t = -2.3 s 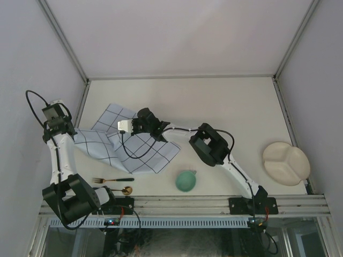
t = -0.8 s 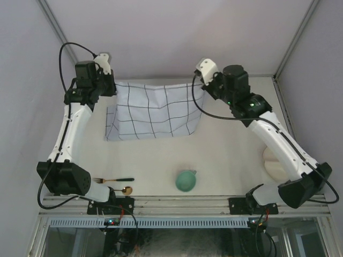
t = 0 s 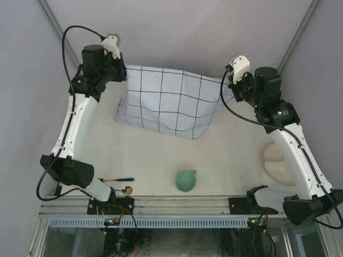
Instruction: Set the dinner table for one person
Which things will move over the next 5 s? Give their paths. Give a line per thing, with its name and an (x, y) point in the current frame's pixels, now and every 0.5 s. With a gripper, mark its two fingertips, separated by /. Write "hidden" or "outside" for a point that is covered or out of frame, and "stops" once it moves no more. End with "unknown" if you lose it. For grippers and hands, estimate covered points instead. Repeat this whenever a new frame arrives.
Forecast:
blue checked cloth: (171, 100) (154, 124) (144, 123) (143, 124) (148, 123) (154, 124) (156, 130) (148, 134) (142, 130) stops
robot's left gripper: (127, 70)/(127, 70) (103, 118)/(103, 118) (92, 120)/(92, 120) (85, 116)/(85, 116) (101, 92)/(101, 92) (160, 100)/(160, 100) (146, 140)/(146, 140) (119, 145)/(119, 145) (95, 120)/(95, 120) (89, 119)/(89, 119) (85, 118)/(85, 118)
robot's right gripper: (231, 83)/(232, 83) (207, 119)/(207, 119) (198, 132)/(198, 131) (169, 79)/(180, 65) (168, 114)/(177, 102) (246, 95)/(267, 85) (246, 105)/(266, 98) (213, 112)/(228, 101) (189, 119)/(199, 104) (163, 118)/(166, 102) (155, 128)/(153, 115)

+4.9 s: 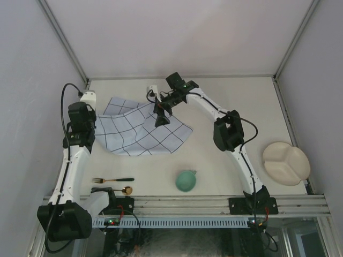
blue checked cloth: (140, 129) (149, 129) (162, 115) (153, 117) (143, 119) (143, 117) (162, 108) (178, 113) (165, 121) (154, 125) (151, 125)
robot's left gripper: (83, 118)/(83, 118) (133, 109)/(133, 109) (136, 98)/(136, 98) (115, 130)/(115, 130) (95, 121)/(95, 121) (122, 36)/(122, 36) (170, 53)/(170, 53) (204, 58)/(204, 58) (117, 116)/(117, 116) (107, 113)/(107, 113) (97, 113)/(97, 113)
robot's right gripper: (155, 126)/(153, 113) (171, 133)/(172, 120) (208, 114)/(217, 100) (198, 115)/(207, 102) (190, 111)/(197, 99) (192, 114)/(201, 103) (210, 110)/(222, 101) (222, 112)/(235, 105) (216, 113)/(228, 104) (184, 102)/(194, 91) (173, 96)/(176, 94)

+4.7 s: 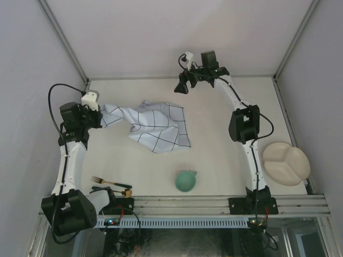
blue checked cloth: (152, 125) (150, 125) (147, 125) (153, 125) (163, 119) (183, 110) (219, 118) (195, 124) (172, 130) (167, 129) (164, 131)
robot's left gripper: (102, 114)/(102, 114) (95, 110)/(95, 110) (95, 112)/(95, 112) (95, 110)/(95, 110) (154, 66)/(154, 66) (209, 55)/(209, 55) (251, 68)/(251, 68) (132, 109)/(132, 109) (114, 118)/(114, 118) (110, 111)/(110, 111) (106, 114)/(106, 114)
robot's right gripper: (176, 91)/(182, 80) (172, 103)/(172, 106) (169, 101)/(173, 102) (175, 102)/(183, 100) (191, 108)/(200, 107) (252, 111)/(266, 111) (265, 125)/(278, 127) (250, 126)/(261, 126) (224, 126)/(234, 120) (198, 97)/(206, 84) (186, 104)/(187, 89)

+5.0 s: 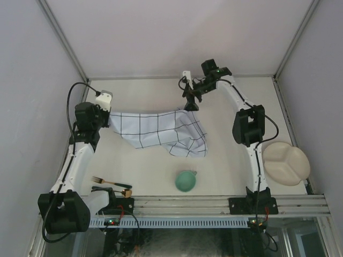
blue checked cloth: (164, 131) (163, 132) (162, 132) (162, 132) (161, 134) (163, 122) (169, 100) (166, 107) (166, 112) (174, 94) (183, 72)
robot's left gripper: (106, 113)/(106, 113) (105, 112)/(105, 112) (105, 112)/(105, 112) (105, 113)/(105, 113) (104, 113)/(104, 113) (102, 108)/(102, 108) (94, 63)/(94, 63) (89, 66)/(89, 66) (123, 77)/(123, 77) (143, 47)/(143, 47) (141, 30)/(141, 30)
robot's right gripper: (183, 111)/(183, 97) (187, 119)/(185, 106) (192, 121)/(190, 108) (184, 120)/(182, 107) (179, 129)/(176, 119) (183, 114)/(183, 114) (228, 97)/(228, 96) (240, 104)/(241, 103) (237, 95)/(237, 94) (239, 61)/(240, 61) (250, 41)/(250, 41)

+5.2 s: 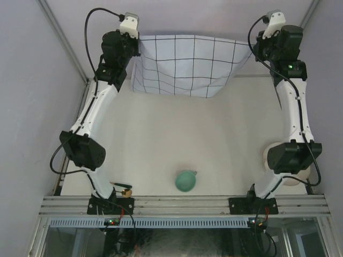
blue checked cloth: (186, 65) (189, 90) (156, 109) (120, 126) (152, 114) (200, 115) (192, 107) (172, 103) (161, 103) stops
robot's left gripper: (137, 36)/(137, 36) (117, 79)/(117, 79) (122, 36)/(122, 36) (141, 61)/(141, 61) (185, 39)/(185, 39) (242, 45)/(242, 45) (206, 45)/(206, 45) (93, 96)/(93, 96) (104, 110)/(104, 110) (105, 118)/(105, 118) (105, 117)/(105, 117)
robot's right gripper: (255, 47)/(256, 47) (258, 67)/(259, 67) (258, 43)/(259, 43) (238, 78)/(239, 78) (261, 119)/(280, 115) (264, 146)/(286, 145) (263, 147)/(284, 145) (240, 141)/(257, 136) (232, 132)/(249, 125) (192, 90)/(205, 79) (172, 104)/(182, 90)

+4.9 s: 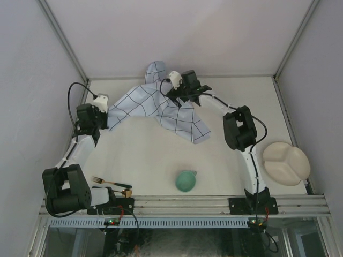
blue checked cloth: (161, 104) (161, 104) (163, 104) (163, 103) (163, 103) (166, 104) (178, 102) (183, 110) (184, 123) (180, 116) (178, 94)
robot's left gripper: (105, 118)/(105, 118) (105, 118)/(105, 118) (106, 118)/(106, 118) (106, 117)/(106, 117) (107, 117)/(107, 117) (106, 117)/(106, 117) (103, 86)/(103, 86) (108, 90)/(108, 90) (131, 108)/(131, 108) (133, 94)/(133, 94) (131, 61)/(131, 61)
robot's right gripper: (175, 102)/(185, 89) (172, 99)/(181, 84) (174, 93)/(179, 83) (178, 83)/(184, 73) (177, 79)/(183, 69) (182, 83)/(182, 82) (217, 68)/(217, 67) (237, 88)/(237, 88) (237, 106)/(238, 106) (232, 106)/(232, 106) (231, 71)/(231, 71)

